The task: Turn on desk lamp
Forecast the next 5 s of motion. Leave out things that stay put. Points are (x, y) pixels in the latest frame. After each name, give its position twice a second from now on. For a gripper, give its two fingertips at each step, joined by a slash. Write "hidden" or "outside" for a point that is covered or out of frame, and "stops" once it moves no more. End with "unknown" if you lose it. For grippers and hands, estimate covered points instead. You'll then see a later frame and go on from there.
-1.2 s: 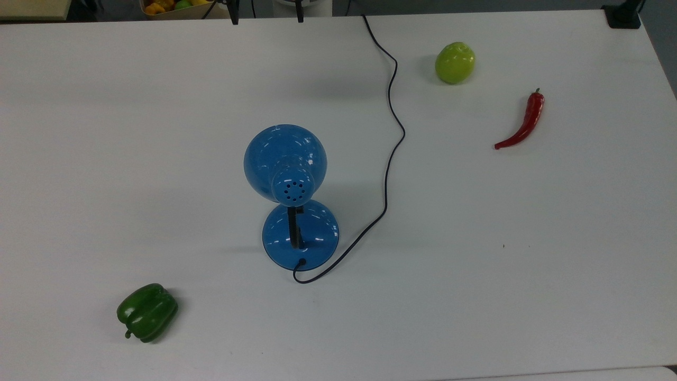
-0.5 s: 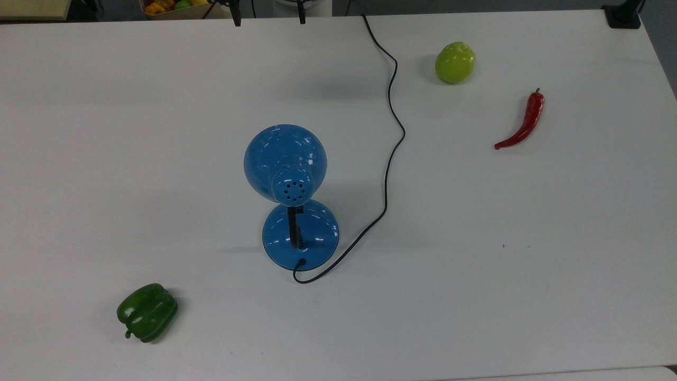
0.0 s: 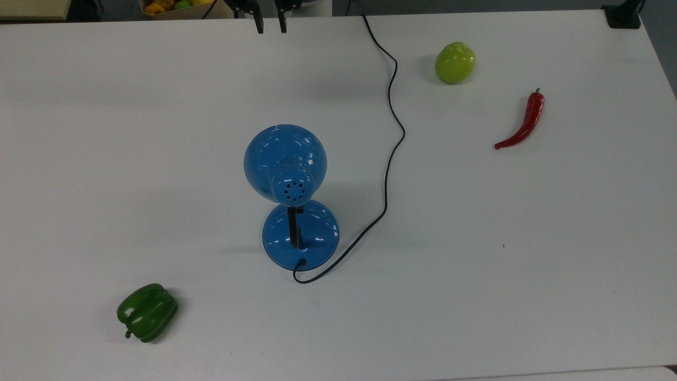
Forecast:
black two-finger robot gripper: (260, 33)/(284, 32) (271, 35)/(277, 35) (277, 51)/(282, 51) (295, 92)/(300, 92) (306, 136)/(312, 136) (312, 168)/(318, 168) (309, 185)/(314, 185) (304, 196)/(309, 196) (298, 201)/(303, 201) (295, 207)/(300, 207) (295, 208)/(300, 208)

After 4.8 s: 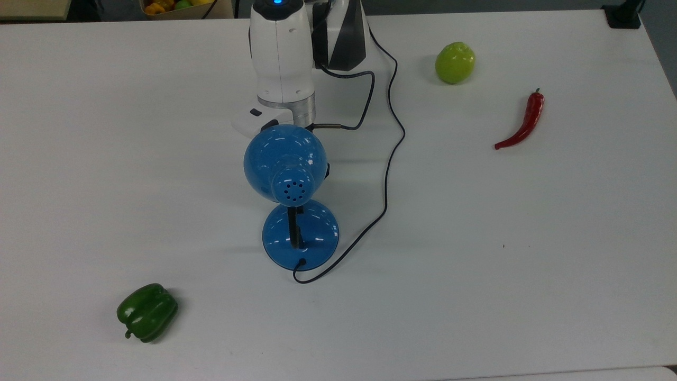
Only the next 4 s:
black two-finger robot gripper: (295, 208)/(300, 208) (295, 209)/(300, 209) (295, 212)/(300, 212) (295, 213)/(300, 213) (294, 210)/(299, 210) (295, 180)/(300, 180) (288, 126)/(310, 126) (256, 65)/(312, 65) (232, 23)/(294, 24)

